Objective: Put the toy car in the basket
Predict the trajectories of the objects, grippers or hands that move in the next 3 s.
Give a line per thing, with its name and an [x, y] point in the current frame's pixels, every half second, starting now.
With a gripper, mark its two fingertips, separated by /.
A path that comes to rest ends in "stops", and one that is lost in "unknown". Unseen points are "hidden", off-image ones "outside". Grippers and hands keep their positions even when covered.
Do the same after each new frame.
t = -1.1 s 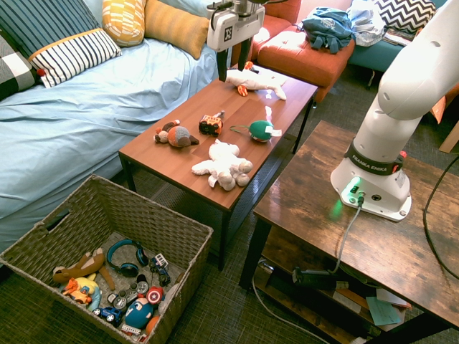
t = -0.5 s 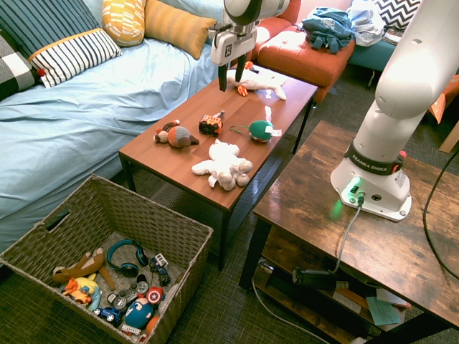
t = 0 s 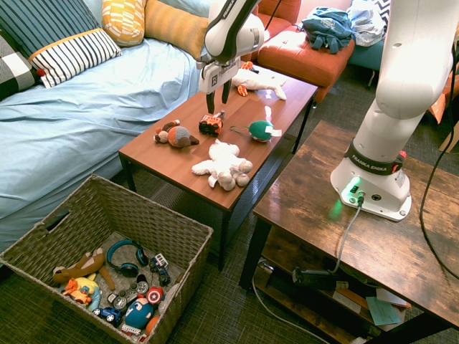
orange toy car: [211, 125] [211, 125] [212, 125] [207, 120] [183, 90] [136, 166] [144, 243]
robot gripper: [212, 114]/[224, 103] [206, 129]/[218, 118] [207, 131]/[216, 120] [201, 124]/[210, 114] [176, 95]/[185, 84] [126, 174]/[137, 158] [109, 208]/[122, 186]

